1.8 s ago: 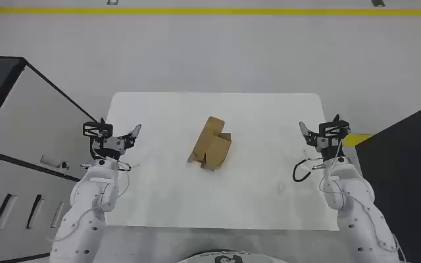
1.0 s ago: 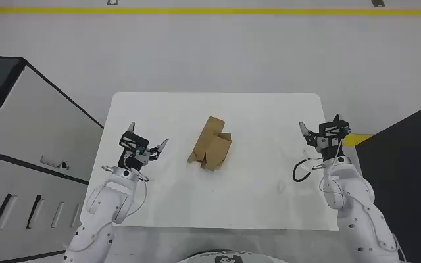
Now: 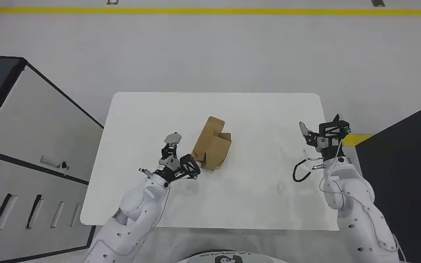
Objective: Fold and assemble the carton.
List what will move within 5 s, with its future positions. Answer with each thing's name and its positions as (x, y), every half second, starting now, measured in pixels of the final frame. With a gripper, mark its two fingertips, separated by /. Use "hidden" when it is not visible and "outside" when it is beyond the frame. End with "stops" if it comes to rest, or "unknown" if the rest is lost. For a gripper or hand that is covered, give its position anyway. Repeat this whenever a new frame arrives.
brown cardboard carton: (211, 145) (211, 145) (211, 145) (212, 144) (213, 143) (214, 142) (214, 141) (214, 138) (217, 135) (225, 141) (226, 137)
robot's left gripper: (174, 132)/(193, 158) (194, 140)/(202, 168) (194, 139)/(202, 165) (194, 136)/(203, 163) (197, 137)/(205, 159) (200, 140)/(206, 158) (199, 139)/(207, 155) (203, 144)/(203, 144) (207, 139)/(207, 139) (213, 145)/(213, 146) (213, 143)/(213, 143)

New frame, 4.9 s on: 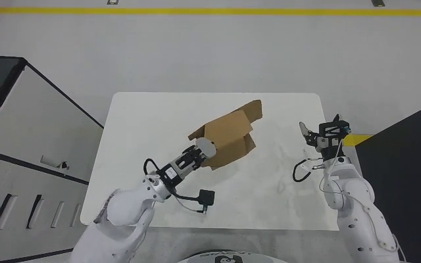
brown cardboard carton: (226, 137) (225, 139) (223, 141) (222, 144) (225, 149) (223, 140) (220, 143) (217, 141) (217, 140) stops
robot's left gripper: (213, 142)/(213, 142) (213, 147)/(213, 147) (195, 149)/(195, 149) (198, 158)/(198, 157) (198, 155)/(198, 155) (197, 143)/(197, 143) (198, 143)/(198, 143) (198, 143)/(198, 143) (195, 140)/(195, 141) stops
robot's right gripper: (297, 124)/(341, 118) (297, 124)/(341, 118) (297, 124)/(341, 118) (297, 124)/(341, 118) (297, 124)/(341, 118) (297, 124)/(341, 118) (283, 133)/(319, 117) (277, 142)/(308, 121) (280, 161)/(297, 136) (276, 167)/(288, 142) (275, 166)/(279, 150)

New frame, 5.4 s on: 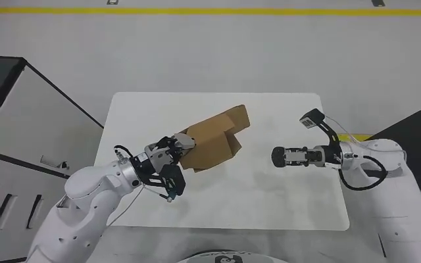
brown cardboard carton: (212, 139) (214, 141) (216, 141) (217, 141) (219, 143) (220, 145) (226, 149) (230, 151) (234, 153) stops
robot's left gripper: (194, 139)/(194, 139) (196, 141)/(196, 141) (197, 140)/(197, 140) (199, 140)/(199, 141) (201, 143)/(201, 144) (202, 141)/(202, 142) (208, 146)/(208, 146) (212, 149)/(212, 149) (214, 148)/(214, 148) stops
robot's right gripper: (285, 158)/(273, 159) (294, 140)/(270, 154) (285, 124)/(261, 148) (271, 112)/(250, 145) (256, 113)/(241, 146) (250, 130)/(240, 152) (253, 148)/(240, 153) (246, 162)/(238, 155) (242, 165)/(237, 158) (241, 165)/(237, 160) (236, 163)/(235, 162)

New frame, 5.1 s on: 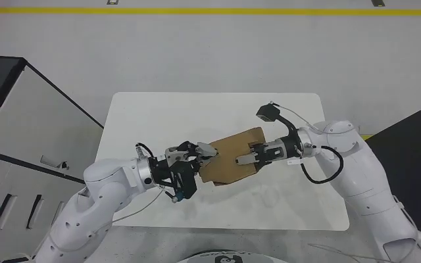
brown cardboard carton: (232, 156) (247, 149) (250, 147) (250, 145) (250, 143) (250, 141) (246, 141) (242, 141) (238, 143) (235, 147) (232, 151)
robot's left gripper: (216, 147)/(218, 153) (171, 98)/(197, 146) (170, 100)/(196, 150) (170, 105)/(195, 158) (170, 107)/(198, 167) (190, 126)/(203, 161) (202, 141)/(202, 142) (206, 143)/(206, 143) (211, 143)/(212, 144) (219, 145)/(219, 145) (237, 153)/(237, 153)
robot's right gripper: (236, 162)/(236, 161) (260, 147)/(259, 147) (262, 147)/(261, 147) (260, 141)/(259, 141) (262, 139)/(261, 139) (262, 138)/(261, 138) (258, 138)/(257, 138) (256, 140)/(256, 141) (250, 143)/(249, 143) (242, 146)/(242, 147) (239, 149)/(239, 149)

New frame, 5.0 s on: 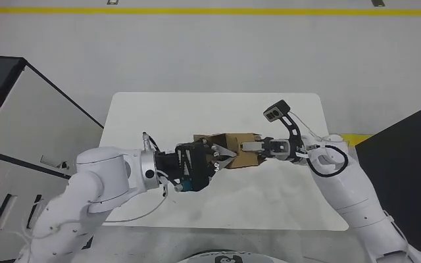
brown cardboard carton: (232, 151) (237, 154) (242, 158) (243, 161) (242, 163) (241, 163) (244, 158) (247, 148) (250, 140) (248, 138) (247, 136)
robot's left gripper: (237, 153)/(237, 153) (235, 148)/(235, 148) (225, 142)/(225, 142) (229, 143)/(229, 144) (232, 144)/(232, 144) (233, 146)/(233, 147) (229, 136)/(229, 137) (226, 136)/(226, 137) (233, 143)/(233, 144) (239, 151)/(239, 152) (248, 159)/(248, 160)
robot's right gripper: (239, 149)/(239, 149) (244, 150)/(244, 150) (253, 157)/(252, 157) (252, 167)/(251, 167) (251, 165)/(251, 165) (247, 170)/(247, 170) (257, 157)/(256, 157) (265, 143)/(265, 143) (260, 142)/(260, 142) (259, 137)/(259, 137) (258, 134)/(258, 134)

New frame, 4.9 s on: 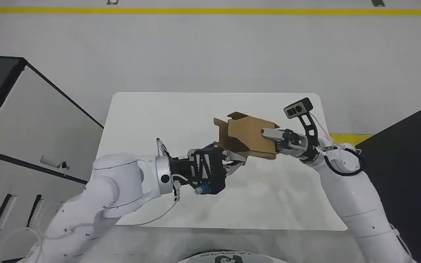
brown cardboard carton: (247, 136) (248, 136) (247, 133) (247, 130) (250, 132) (252, 140) (250, 151) (246, 159) (246, 163) (247, 161) (254, 148)
robot's left gripper: (246, 158)/(246, 159) (249, 155)/(249, 156) (254, 167)/(254, 167) (255, 163)/(255, 163) (254, 164)/(254, 165) (228, 136)/(229, 137) (230, 143)/(230, 144) (230, 140)/(230, 140) (232, 140)/(233, 141) (243, 144)/(243, 144) (228, 124)/(228, 125)
robot's right gripper: (258, 134)/(258, 134) (258, 133)/(258, 133) (259, 130)/(258, 130) (258, 132)/(257, 132) (259, 133)/(259, 133) (264, 140)/(264, 140) (261, 150)/(261, 150) (257, 158)/(257, 158) (256, 165)/(256, 165) (254, 168)/(253, 168) (264, 151)/(263, 151)

